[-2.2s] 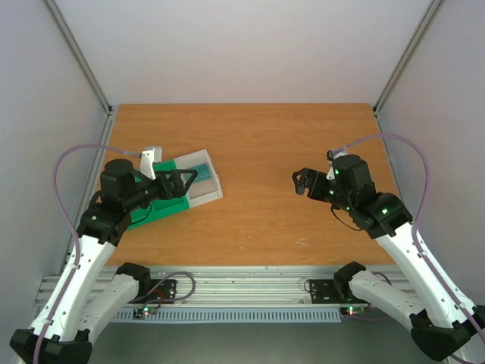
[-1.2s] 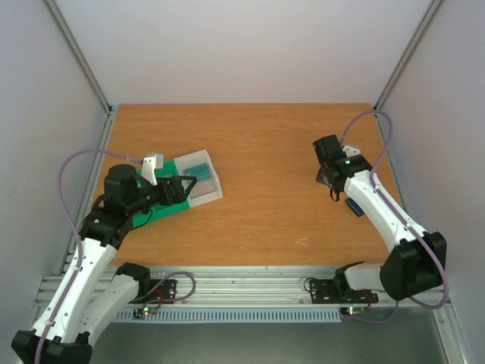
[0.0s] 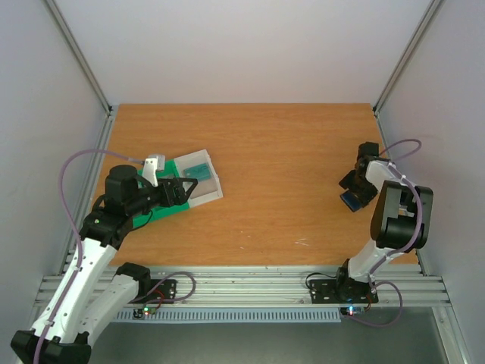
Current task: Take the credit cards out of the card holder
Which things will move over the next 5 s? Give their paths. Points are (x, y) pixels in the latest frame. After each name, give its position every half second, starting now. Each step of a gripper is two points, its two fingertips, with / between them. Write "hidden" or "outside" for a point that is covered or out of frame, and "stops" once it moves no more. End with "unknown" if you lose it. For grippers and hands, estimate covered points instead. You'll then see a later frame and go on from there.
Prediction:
dark blue card holder: (356, 197) (330, 191) (302, 197) (276, 212) (264, 224) (264, 223) (264, 222) (264, 222) (261, 222) (244, 218) (229, 214)
robot's left gripper: (176, 180)/(198, 182) (176, 180)/(198, 182) (177, 181)/(198, 183) (176, 183)/(197, 184) (176, 187)/(197, 184) (179, 191)/(199, 187) (181, 192)/(201, 188) (181, 192)/(200, 189) (182, 196)/(200, 193) (194, 202)/(208, 197) (208, 203)/(219, 196)
robot's right gripper: (343, 187)/(360, 194) (319, 183)/(336, 186) (288, 194)/(304, 191) (260, 217)/(274, 209) (262, 223)/(269, 217) (262, 223)/(268, 218) (262, 219)/(268, 215) (262, 217)/(265, 215) (263, 215)/(263, 215) (246, 211)/(246, 211) (231, 208)/(231, 208)

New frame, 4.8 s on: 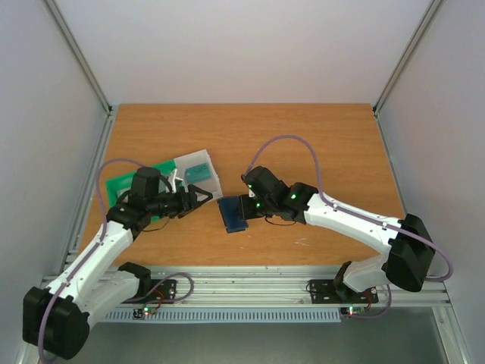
dark blue card holder: (233, 214) (224, 213) (228, 222) (232, 231) (239, 234) (231, 235) (227, 237) stops
robot's left gripper: (202, 203)/(213, 196) (212, 204)/(220, 198) (216, 207)/(217, 206) (219, 217)/(223, 215) (212, 219)/(223, 215) (209, 226)/(222, 221) (209, 227)/(220, 223) (207, 228)/(217, 225) (209, 227)/(218, 224) (209, 227)/(218, 223) (204, 230)/(212, 227)
robot's right gripper: (236, 208)/(236, 208) (228, 206)/(228, 206) (232, 211)/(232, 211) (243, 219)/(243, 219) (249, 223)/(249, 223) (232, 220)/(232, 220) (243, 217)/(243, 217) (255, 222)/(260, 220) (240, 215)/(248, 210) (224, 234)/(230, 228) (237, 237)/(242, 233)

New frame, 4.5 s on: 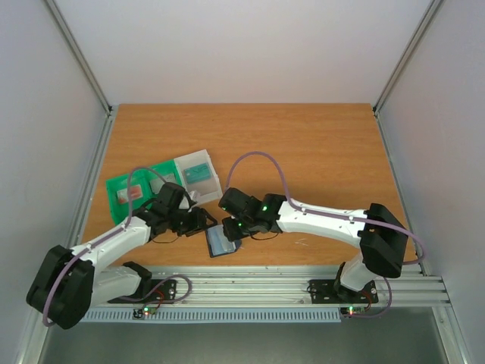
dark blue card holder: (225, 238) (227, 238) (230, 238) (232, 237) stops
robot's left gripper: (209, 226)/(217, 223) (204, 230)/(212, 227) (203, 235)/(211, 232) (206, 236)/(213, 231) (209, 231)/(215, 226) (206, 231)/(212, 226) (200, 232)/(207, 227) (200, 232)/(206, 227) (201, 232)/(208, 228) (205, 230)/(212, 225) (213, 227)/(220, 222)
robot's right gripper: (224, 234)/(230, 228) (239, 237)/(243, 233) (244, 234)/(249, 232) (244, 235)/(248, 232) (227, 237)/(237, 229) (220, 240)/(235, 226) (215, 242)/(231, 225) (220, 238)/(231, 227) (225, 237)/(232, 231) (228, 231)/(234, 228) (228, 229)/(234, 227)

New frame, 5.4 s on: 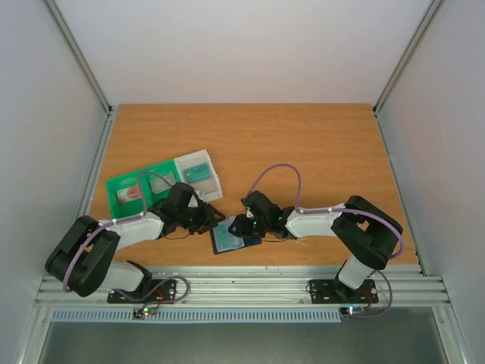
robot's right gripper: (229, 230)/(235, 227) (230, 231)/(240, 227) (237, 234)/(249, 226) (226, 240)/(242, 226) (227, 243)/(243, 227) (224, 243)/(241, 226) (223, 243)/(239, 227) (228, 237)/(236, 229) (233, 236)/(239, 232) (231, 234)/(237, 231) (232, 235)/(242, 229)

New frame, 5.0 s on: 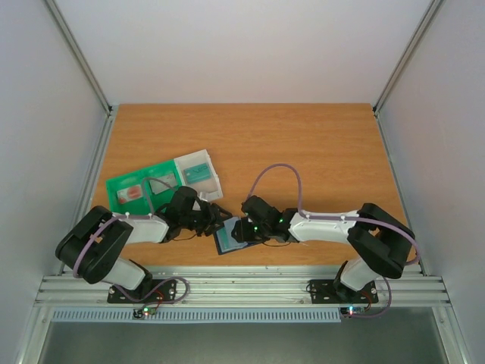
robot's left gripper: (225, 224)/(232, 216) (226, 224)/(233, 216) (226, 224)/(233, 216) (228, 225)/(236, 218) (238, 227)/(247, 220) (243, 222)/(252, 215) (247, 218)/(256, 211) (248, 217)/(257, 210) (249, 215)/(259, 208) (246, 215)/(257, 207) (229, 217)/(240, 212)
robot's right gripper: (232, 235)/(243, 229) (241, 233)/(251, 228) (256, 230)/(263, 227) (261, 234)/(267, 231) (258, 232)/(263, 230) (261, 234)/(267, 232) (260, 232)/(271, 226) (238, 241)/(252, 230) (237, 237)/(253, 224) (249, 231)/(261, 222) (257, 233)/(265, 227)

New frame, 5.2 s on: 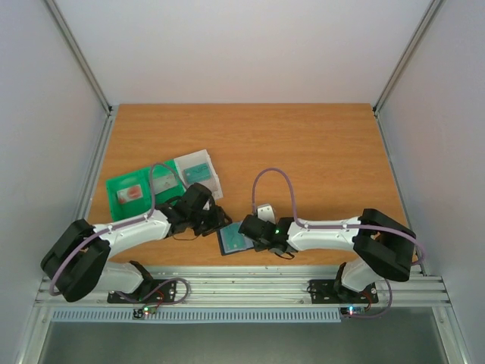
robot's left gripper: (222, 226)/(232, 222) (219, 231)/(228, 228) (219, 233)/(226, 230) (220, 232)/(227, 228) (220, 234)/(224, 231) (218, 234)/(222, 233) stops
robot's right gripper: (259, 235)/(266, 230) (254, 228)/(262, 222) (235, 232)/(238, 230) (236, 230)/(239, 228) (239, 231)/(241, 230) (238, 232)/(241, 230) (236, 234)/(238, 233) (235, 234)/(235, 234) (238, 233)/(238, 233) stops

